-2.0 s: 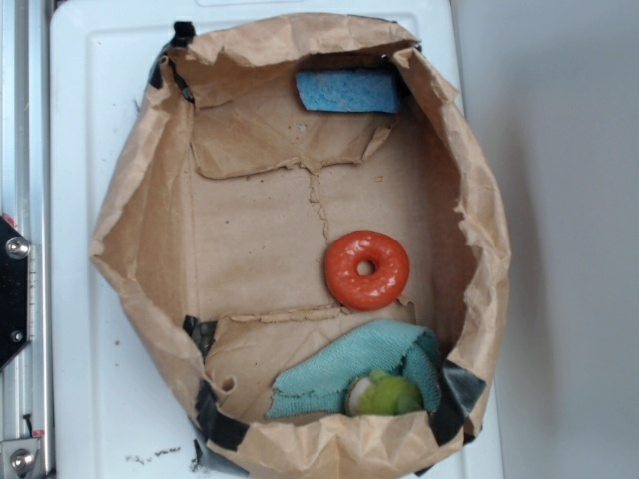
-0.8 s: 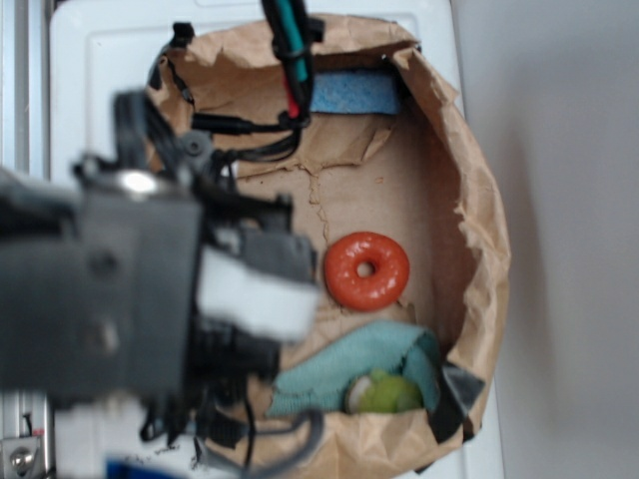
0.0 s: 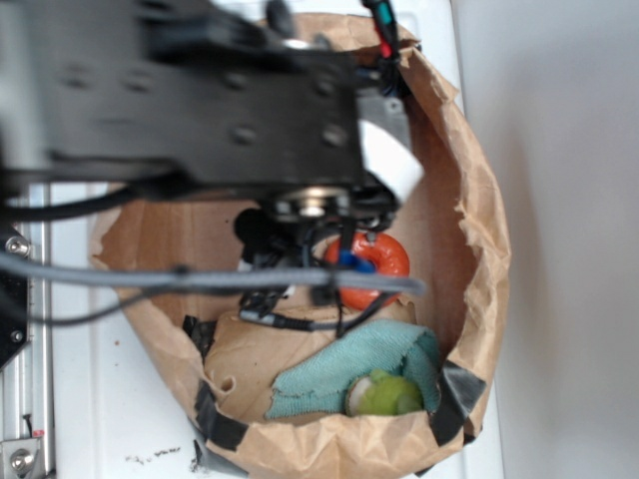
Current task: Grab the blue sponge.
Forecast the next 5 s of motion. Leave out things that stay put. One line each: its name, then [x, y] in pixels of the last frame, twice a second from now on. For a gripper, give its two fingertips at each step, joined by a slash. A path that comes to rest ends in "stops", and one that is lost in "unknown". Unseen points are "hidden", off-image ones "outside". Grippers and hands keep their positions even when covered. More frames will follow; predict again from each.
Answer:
black robot gripper: [272, 269]/[280, 120] [311, 239]/[322, 100] [342, 217]/[351, 84] [344, 215]/[354, 82] [331, 204]/[350, 76] [325, 192]/[351, 69] [337, 186]/[357, 64] [349, 184]/[370, 62] [349, 184]/[371, 62] [339, 164]/[351, 50] [347, 160]/[357, 50]

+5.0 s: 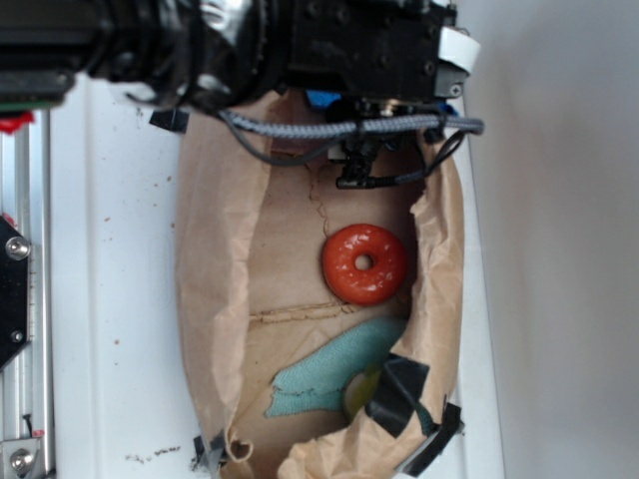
blue sponge: [354, 90] [358, 93] [358, 97] [354, 98] [349, 96] [340, 97] [332, 99] [334, 101] [337, 104] [334, 110] hidden
black robot gripper: [347, 160]/[357, 50] [352, 168]/[362, 53] [351, 176]/[361, 57] [356, 151]/[365, 68] [359, 140]/[367, 72] [346, 133]/[359, 70] [332, 126]/[351, 68] [343, 167]/[365, 61] [349, 180]/[369, 62] [354, 181]/[371, 66] [363, 180]/[377, 72]

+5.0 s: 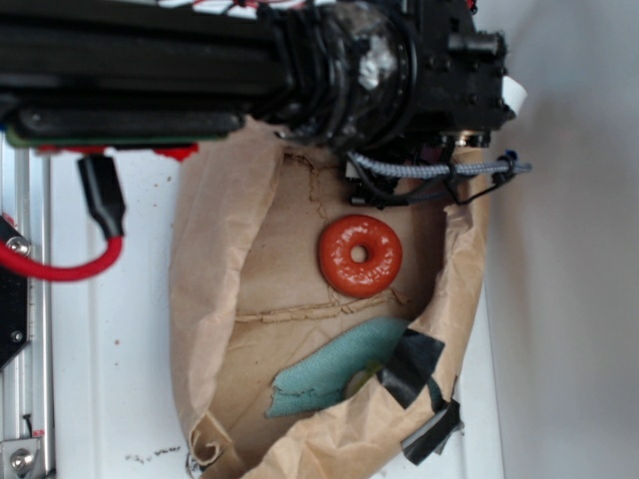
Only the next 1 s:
blue sponge: hidden [313, 114] [273, 116]
black robot gripper: [363, 180]/[377, 72] [357, 171]/[374, 66] [323, 180]/[353, 62]

